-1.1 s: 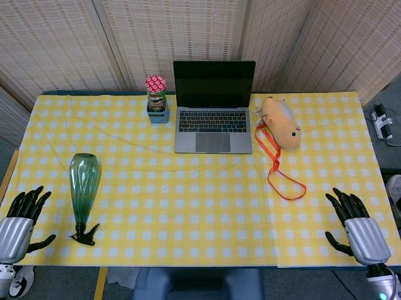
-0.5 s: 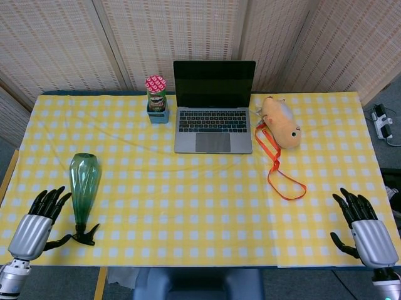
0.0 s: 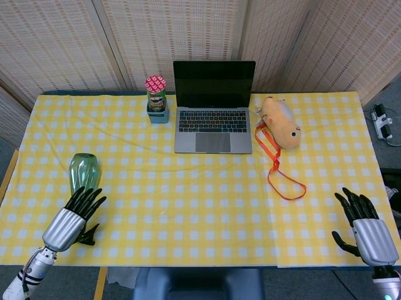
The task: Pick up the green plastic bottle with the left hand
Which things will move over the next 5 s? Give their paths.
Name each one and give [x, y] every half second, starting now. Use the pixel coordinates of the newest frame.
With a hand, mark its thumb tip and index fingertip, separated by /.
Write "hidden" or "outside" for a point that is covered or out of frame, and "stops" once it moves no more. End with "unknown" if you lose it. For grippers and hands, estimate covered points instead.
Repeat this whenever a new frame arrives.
green plastic spray bottle: [84, 193] [84, 193] [83, 191] [83, 191] [90, 188] [95, 185] [96, 179] stops
left robot hand: [86, 231]/[106, 197] [81, 229]/[98, 193] [81, 223]/[93, 192] [73, 225]/[88, 192] [89, 222]/[103, 191] [114, 211]/[124, 182] [123, 198]/[131, 168] [118, 205]/[125, 176] [110, 207]/[119, 181] [110, 201]/[120, 177] [114, 197]/[121, 177]
right robot hand: [333, 232]/[335, 193] [332, 229]/[334, 191] [334, 230]/[336, 193] [333, 231]/[336, 194] [333, 232]/[336, 194] [336, 233]/[339, 194] [339, 234]/[343, 196] [334, 237]/[337, 198] stops

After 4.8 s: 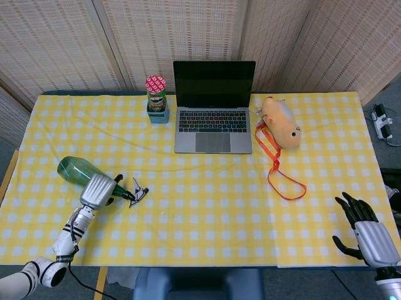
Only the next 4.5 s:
green plastic spray bottle: [96, 179] [97, 177] [100, 175] [101, 168] [100, 173] [100, 177] stops
left robot hand: [113, 199]/[122, 177] [114, 195]/[120, 176] [112, 189]/[115, 173] [102, 176]/[94, 157] [95, 176]/[83, 154] [95, 178]/[84, 156] [96, 182]/[90, 156] [87, 184]/[74, 145] [56, 198]/[45, 160] [51, 226]/[48, 184]
right robot hand: [333, 236]/[335, 197] [334, 237]/[336, 198] [332, 239]/[334, 199] [330, 240]/[331, 201] [329, 240]/[331, 201] [329, 240]/[330, 201] [329, 240]/[330, 201] [329, 240]/[331, 201] [327, 241]/[328, 202] [322, 244]/[321, 205]

